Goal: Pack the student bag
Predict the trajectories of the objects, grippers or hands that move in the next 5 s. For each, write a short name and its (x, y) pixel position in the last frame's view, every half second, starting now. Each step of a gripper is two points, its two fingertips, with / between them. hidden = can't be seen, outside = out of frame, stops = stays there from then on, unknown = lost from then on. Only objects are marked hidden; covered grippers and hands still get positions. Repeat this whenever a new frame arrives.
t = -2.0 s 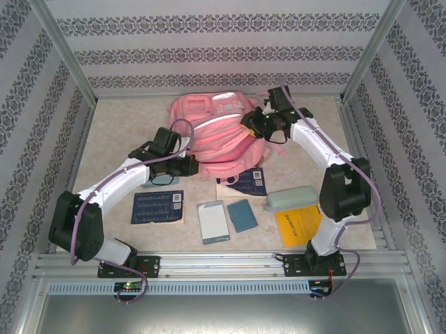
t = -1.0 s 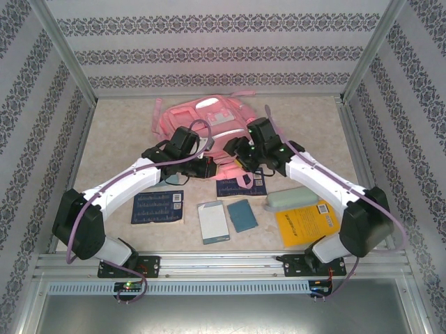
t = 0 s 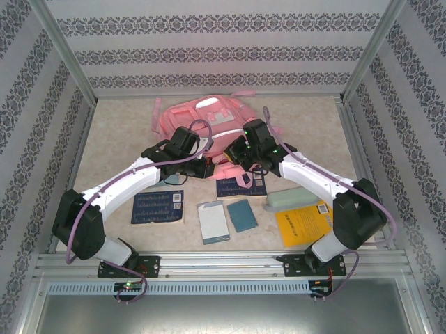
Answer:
small teal notebook: (242, 216) (242, 216) (242, 216) (242, 216) (242, 216) (242, 216) (242, 216) (246, 215) (249, 212) (251, 208) (253, 205)
robot's left gripper: (213, 170)/(213, 170) (198, 165)/(198, 165) (179, 157)/(179, 157) (159, 144)/(171, 138) (172, 151)/(185, 150) (201, 180)/(211, 181) (228, 215)/(229, 216) (232, 216)/(232, 216) (234, 214)/(234, 214) (223, 203)/(231, 204) (221, 145)/(235, 152)
robot's right gripper: (226, 153)/(227, 153) (235, 144)/(235, 144) (233, 133)/(233, 134) (217, 123)/(217, 124) (215, 143)/(225, 144) (238, 183)/(250, 182) (246, 211)/(256, 211) (246, 211)/(256, 212) (238, 209)/(245, 212) (250, 204)/(252, 205) (251, 200)/(253, 200)

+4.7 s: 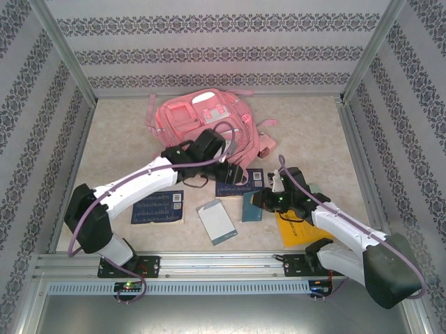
pink backpack: (208, 133) (208, 133) (206, 132) (203, 132) (209, 136) (207, 134) (200, 131) (194, 127) (195, 129) stops
small teal notebook: (252, 207) (253, 204) (252, 193) (250, 181) (237, 145) hidden hidden hidden hidden hidden hidden
robot's left gripper: (228, 174)/(240, 177) (215, 143)/(230, 153) (217, 144)/(225, 150) (217, 135)/(217, 135) (214, 110)/(214, 110) (210, 105)/(211, 105) (191, 96)/(191, 96) (194, 99)/(194, 98) (202, 110)/(210, 107) (203, 109)/(222, 111) (200, 117)/(221, 123)
robot's right gripper: (251, 201)/(253, 202) (252, 198)/(254, 199) (252, 199)/(254, 200) (251, 181)/(252, 183) (241, 137)/(242, 139) (206, 118)/(211, 126) (206, 109)/(216, 119) (235, 122)/(239, 126) (213, 103)/(214, 104) (208, 101)/(208, 102) (208, 101)/(208, 101)

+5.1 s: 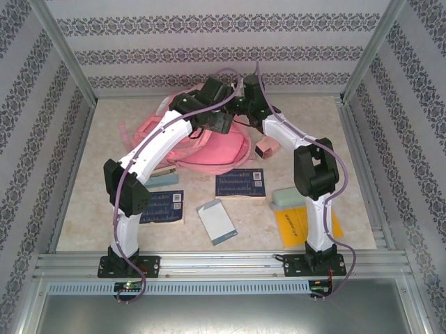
pink backpack: (195, 132) (195, 132) (196, 133) (199, 135) (203, 137) (202, 137) (200, 136) (198, 134) (201, 134) (208, 134) (215, 134)
pink pencil sharpener: (267, 147) (267, 147) (267, 147) (268, 147) (270, 148) (270, 149) (270, 149) (270, 149) (263, 145) (250, 139) (237, 133)
robot's left gripper: (202, 118)/(223, 124) (204, 116)/(205, 116) (201, 115)/(202, 115) (210, 125)/(211, 125) (212, 123)/(213, 123) (210, 122)/(211, 121) (205, 119)/(206, 119) (201, 116)/(202, 116) (201, 116)/(202, 116) (206, 107)/(207, 107) (211, 107)/(212, 107)
robot's right gripper: (208, 101)/(208, 101) (208, 101)/(208, 102) (233, 108)/(242, 117) (264, 139)/(280, 151) (265, 135)/(279, 153) (262, 136)/(282, 147) (261, 143)/(280, 152) (261, 143)/(279, 146) (266, 148)/(280, 150) (274, 129)/(288, 134) (234, 129)/(245, 136)

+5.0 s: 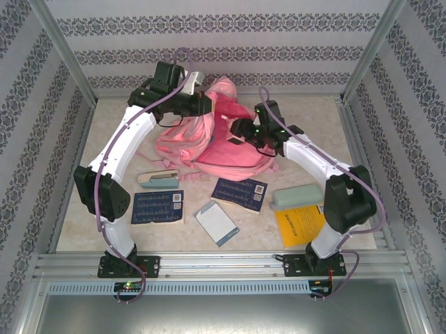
white notepad: (217, 223) (217, 223) (217, 223) (217, 223) (217, 223) (223, 219) (229, 215) (230, 216) stops
robot's left gripper: (211, 107)/(212, 107) (214, 105)/(214, 105) (212, 104)/(213, 104) (217, 116)/(218, 116) (224, 128)/(226, 128) (217, 134)/(229, 132) (193, 174)/(203, 172) (204, 207)/(214, 205) (211, 215)/(216, 214) (213, 216)/(217, 216) (215, 217)/(218, 216)
robot's right gripper: (234, 129)/(246, 136) (205, 115)/(218, 129) (218, 116)/(239, 124) (225, 159)/(242, 153) (224, 224)/(230, 218) (224, 231)/(228, 228) (236, 213)/(245, 207) (247, 218)/(259, 220) (245, 217)/(254, 221) (243, 217)/(250, 221) (240, 218)/(246, 221)

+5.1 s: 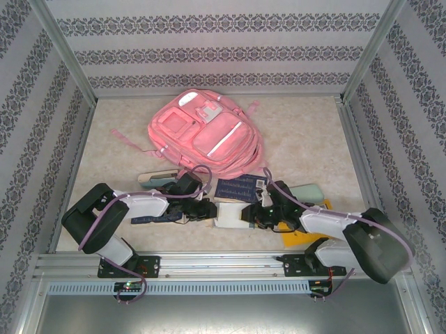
white notepad: (234, 215) (241, 211) (246, 205) (250, 199) (267, 179) (274, 159) (266, 136) (257, 119) (255, 117) hidden hidden
robot's left gripper: (214, 217)/(217, 216) (212, 203)/(221, 202) (222, 134)/(234, 135) (228, 135)/(236, 135) (232, 138)/(232, 138) (221, 112)/(221, 112) (222, 111)/(222, 111) (215, 112)/(229, 112) (221, 117)/(239, 123) (227, 124)/(248, 137) (231, 127)/(232, 128)
robot's right gripper: (239, 218)/(245, 221) (244, 210)/(246, 211) (249, 211)/(251, 212) (253, 203)/(255, 204) (266, 185)/(268, 187) (282, 165)/(284, 167) (264, 130)/(265, 133) (249, 115)/(250, 118) stops

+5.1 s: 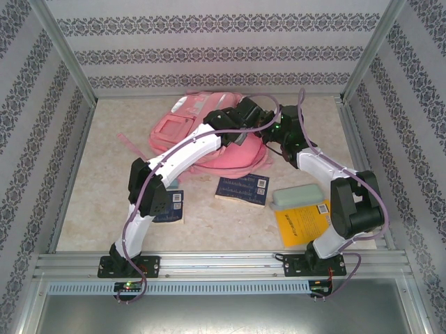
pink backpack: (210, 134) (211, 134) (212, 134) (213, 134) (212, 130) (210, 123) (208, 125) (207, 127) stops
white notepad: hidden (254, 124) (238, 126) (222, 129) hidden hidden hidden hidden hidden hidden hidden
robot's left gripper: (231, 127)/(231, 127) (227, 120)/(227, 121) (217, 110)/(218, 111) (217, 107)/(218, 108) (213, 103)/(214, 103) (213, 100)/(214, 100) (232, 119)/(233, 119) (217, 104)/(218, 104) (220, 115)/(221, 115) (219, 113)/(220, 113) (218, 111)/(219, 111)
robot's right gripper: (247, 117)/(248, 119) (255, 125)/(255, 128) (253, 146)/(254, 148) (220, 126)/(222, 129) (190, 130)/(195, 136) (204, 126)/(217, 135) (228, 145)/(243, 147) (217, 157)/(231, 153) (178, 189)/(183, 173) (165, 179)/(168, 167) (168, 184)/(172, 174)

